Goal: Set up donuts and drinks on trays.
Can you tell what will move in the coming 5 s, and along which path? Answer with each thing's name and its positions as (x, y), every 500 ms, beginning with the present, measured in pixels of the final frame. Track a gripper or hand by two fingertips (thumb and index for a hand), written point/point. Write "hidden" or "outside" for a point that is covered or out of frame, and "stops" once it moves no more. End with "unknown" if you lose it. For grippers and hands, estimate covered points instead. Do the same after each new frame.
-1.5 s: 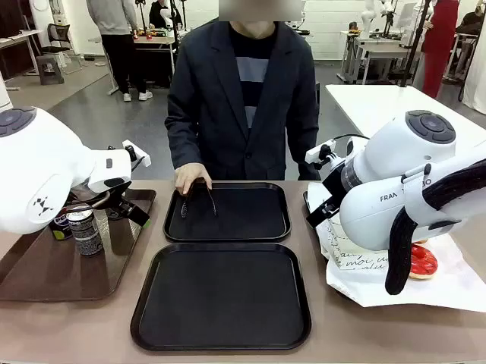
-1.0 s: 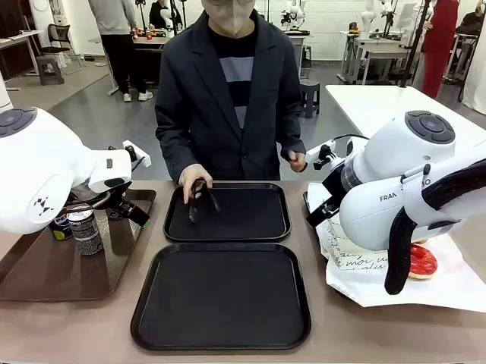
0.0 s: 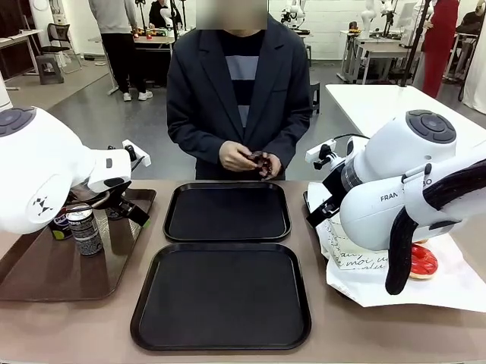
metal tongs: (260, 162) (281, 157) (302, 153) (302, 150) (296, 149) (291, 147) (310, 148) (383, 167) (404, 175) (405, 177) (381, 166)
purple glazed donut: hidden hidden (385, 208) (385, 208) (385, 208) (385, 208) (385, 208) (385, 208) (383, 208) (381, 203) (374, 177)
hand on the left: (251, 154)/(257, 165) (226, 167)/(225, 176) (200, 179)/(194, 186) outside outside outside outside outside outside outside outside
hand on the right: (263, 155)/(266, 176) (277, 152)/(282, 170) (292, 150)/(299, 164) (293, 149)/(298, 163) (291, 149)/(294, 162) (288, 149)/(289, 162) (308, 146)/(312, 161) (376, 158)/(391, 167) (398, 167)/(415, 174) (399, 172)/(415, 178) (373, 161)/(385, 170)
robot's left gripper: (145, 224)/(121, 208) (116, 230)/(94, 211) (60, 230)/(40, 205) (62, 215)/(47, 205) outside/(2, 180) outside outside outside outside outside outside
robot's right gripper: (336, 207)/(311, 223) (366, 199)/(339, 218) (414, 217)/(386, 240) (414, 221)/(387, 230) outside/(484, 187) outside outside outside stops

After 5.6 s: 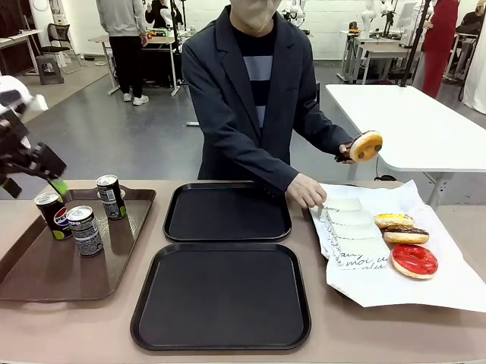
metal tongs: (353, 153) (320, 148) (283, 146) (268, 149) (281, 146) (293, 137) (288, 137) (280, 136) (271, 134) (290, 142) (363, 164)
purple glazed donut: (366, 146) (318, 140) (261, 141) (233, 152) (242, 173) (256, 194) (261, 206) (264, 213) stops
white paper box with script: (342, 212) (263, 183) (227, 174) (231, 172) (241, 184) (256, 203) (261, 213) (264, 219) stops
black Pepsi can: (85, 231) (85, 231) (85, 231) (85, 231) (85, 231) (85, 231) (85, 231) (85, 231) (85, 231) (80, 224) (59, 195)
hand on the left: (325, 197)/(321, 206) (252, 169)/(249, 182) (215, 160)/(213, 174) (216, 158)/(216, 171) (225, 171)/(226, 183) (236, 188)/(240, 199) outside outside outside outside outside
hand on the right: (342, 149)/(350, 160) (323, 148)/(324, 159) (295, 146)/(295, 156) (279, 143)/(282, 153) (286, 144)/(287, 155) (292, 143)/(289, 158) (286, 142)/(283, 157) (278, 140)/(275, 157) (272, 139)/(270, 155) (293, 143)/(294, 158) (361, 157)/(375, 167)
robot's left gripper: (62, 190)/(20, 194) (83, 211)/(43, 211) (85, 209)/(45, 209) (84, 211)/(45, 209) (98, 216)/(60, 211) (102, 218)/(62, 217) (101, 225)/(62, 225) (101, 226)/(65, 227) (95, 230)/(77, 231) (92, 229)/(80, 229) (73, 188)/(44, 188)

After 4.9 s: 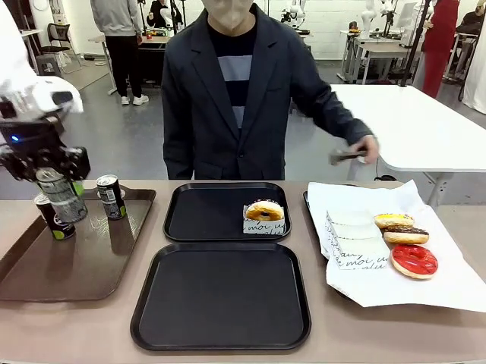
metal tongs: (351, 156) (409, 194) (405, 186) (390, 162) (365, 139) (328, 131) (288, 132) (267, 138) (268, 142) (275, 133) (293, 127)
yellow glazed donut: (393, 221) (393, 221) (392, 210) (386, 172) (360, 137) (307, 126) (254, 130) (229, 144) (229, 151) (236, 166) (257, 249)
white paper box with script: (350, 224) (350, 224) (350, 224) (350, 224) (318, 204) (248, 172) (215, 168) (222, 164) (228, 167) (237, 177) (257, 257)
black Pepsi can: (62, 196) (46, 193) (72, 191) (133, 191) (178, 194) (153, 207) (92, 230) (67, 232) (126, 206) (141, 206) (77, 221)
hand on the left: outside outside (246, 165)/(241, 172) (309, 181)/(306, 191) (302, 190)/(301, 203) (234, 157)/(235, 171) (201, 152)/(200, 166) (207, 151)/(208, 164) (211, 155)/(213, 165) (216, 165)/(220, 178) (235, 240)/(235, 260)
hand on the right: (351, 150)/(363, 161) (401, 184)/(421, 191) (397, 179)/(414, 185) (381, 155)/(395, 164) (362, 134)/(369, 147) (335, 129)/(337, 142) (295, 130)/(298, 140) (276, 134)/(279, 141) (278, 137)/(281, 145) (289, 135)/(290, 146) (295, 129)/(298, 142)
robot's left gripper: (80, 195)/(53, 195) (63, 190)/(34, 189) (81, 188)/(53, 188) (155, 189)/(132, 189) (193, 192)/(171, 191) (190, 203)/(168, 200) (67, 249)/(44, 236) (67, 242)/(43, 229) (145, 201)/(122, 196) (167, 204)/(146, 202) (46, 226)/(25, 222)

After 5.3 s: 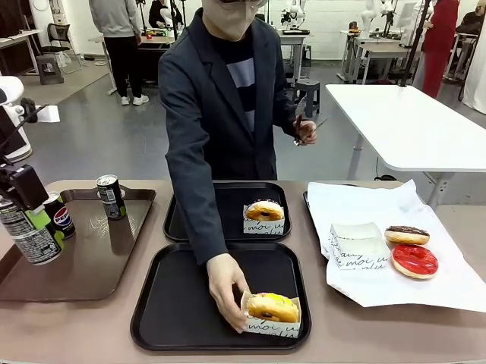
metal tongs: (305, 124) (299, 127) (284, 126) (268, 126) (317, 142) (367, 158) (410, 175) (430, 194) (433, 194) (402, 173) (362, 160)
chocolate glazed donut: (406, 235) (406, 235) (406, 235) (406, 235) (406, 235) (406, 235) (406, 235) (405, 236) (404, 227) (390, 187) (363, 160)
black Pepsi can: (30, 231) (30, 233) (104, 220) (178, 207) (186, 205) (193, 203) (200, 202) (204, 206) stops
hand on the left: (249, 295)/(246, 319) (224, 221)/(224, 231) outside outside outside outside outside outside outside (200, 178)/(191, 182) (239, 164)/(233, 168)
hand on the right: (298, 126)/(302, 140) (292, 129)/(298, 143) (282, 133)/(283, 146) (273, 137)/(268, 149) (320, 146)/(325, 155) (367, 154)/(381, 161) (413, 163)/(430, 171) (452, 176)/(444, 194) (447, 173)/(448, 189) (397, 160)/(410, 169) (351, 156)/(363, 164)
robot's left gripper: (43, 225)/(20, 221) (42, 227)/(19, 223) (128, 216)/(106, 211) (190, 206)/(170, 202) (191, 208)/(170, 203) (201, 207)/(181, 202) (214, 203)/(196, 198) (217, 208)/(196, 202) (223, 196)/(194, 189) (217, 185)/(186, 177) (218, 186)/(187, 178)

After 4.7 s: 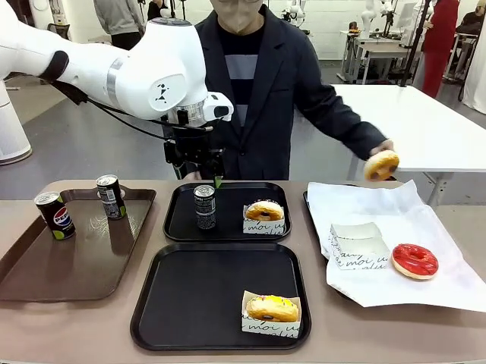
metal tongs: (384, 162) (348, 158) (342, 156) (342, 151) (319, 141) (278, 141) (261, 144) (267, 142) (288, 137) (299, 134) (286, 132)
chocolate glazed donut: (381, 165) (350, 157) (348, 149) (349, 141) (314, 125) (254, 133) (227, 152) (229, 168) (249, 182) (261, 190) (261, 190)
white paper box with script: (355, 238) (355, 238) (354, 237) (341, 208) (255, 155) (216, 166) (217, 168) (229, 177) (248, 190) (260, 197) (260, 197)
hand on the left: (200, 178)/(191, 182) (265, 154)/(260, 159) (313, 198)/(313, 207) (327, 187)/(320, 198) (240, 144)/(238, 159) (208, 151)/(202, 165) (205, 151)/(202, 164) (212, 157)/(209, 169) (224, 168)/(222, 180) (209, 177)/(203, 184) outside
hand on the right: (372, 154)/(386, 162) (337, 157)/(348, 165) (334, 156)/(341, 166) (335, 153)/(339, 165) (321, 146)/(322, 157) (288, 139)/(290, 151) (273, 142)/(275, 151) (276, 143)/(277, 152) (291, 142)/(289, 154) (297, 143)/(292, 155) (284, 141)/(279, 154)
robot's left gripper: (217, 186)/(186, 178) (218, 186)/(187, 178) (180, 174)/(147, 171) (106, 173)/(68, 174) (107, 172)/(68, 173) (103, 172)/(65, 173) (82, 174)/(43, 175) (65, 181)/(26, 182) (67, 194)/(29, 196) (69, 202)/(31, 204) (71, 207)/(35, 210)

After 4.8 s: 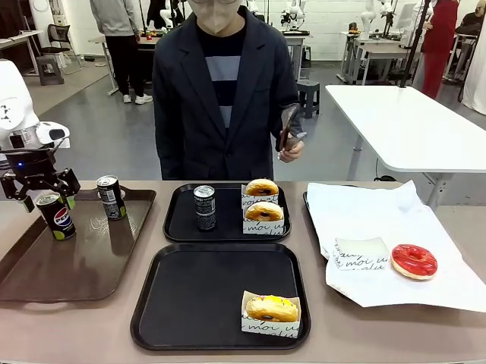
metal tongs: (289, 133) (282, 129) (296, 135) (348, 174) (391, 214) (396, 216) (379, 193) (348, 160) (322, 147) (298, 136) (278, 127)
red glazed donut: (415, 261) (415, 261) (415, 261) (415, 261) (415, 263) (413, 247) (398, 209) (366, 160) (326, 141) (283, 125) (248, 112)
white paper box with script: (361, 254) (361, 254) (361, 254) (361, 254) (361, 254) (361, 254) (361, 254) (361, 254) (317, 222) (262, 181) (217, 149)
black Pepsi can: (55, 216) (55, 216) (55, 216) (55, 216) (55, 216) (54, 215) (45, 200) (25, 168) (44, 174) (73, 183) (96, 190)
hand on the left: outside outside outside outside outside outside (232, 163)/(229, 170) (326, 199)/(320, 209) (304, 204)/(300, 217) (246, 167)/(248, 179) (200, 136)/(206, 149)
hand on the right: (287, 142)/(283, 155) (279, 140)/(273, 152) (294, 143)/(292, 157) (337, 164)/(346, 174) (373, 191)/(389, 199) (375, 197)/(391, 204) (358, 181)/(372, 190) (331, 155)/(341, 167) (316, 145)/(322, 158) (303, 136)/(307, 149) (293, 130)/(294, 142)
robot's left gripper: (70, 207)/(33, 210) (72, 207)/(37, 210) (72, 208)/(38, 210) (72, 210)/(38, 212) (62, 215)/(54, 216) (63, 214)/(51, 215) (65, 199)/(42, 201) (43, 162)/(13, 165) (41, 163)/(12, 166) (57, 168)/(29, 168) (131, 202)/(109, 193)

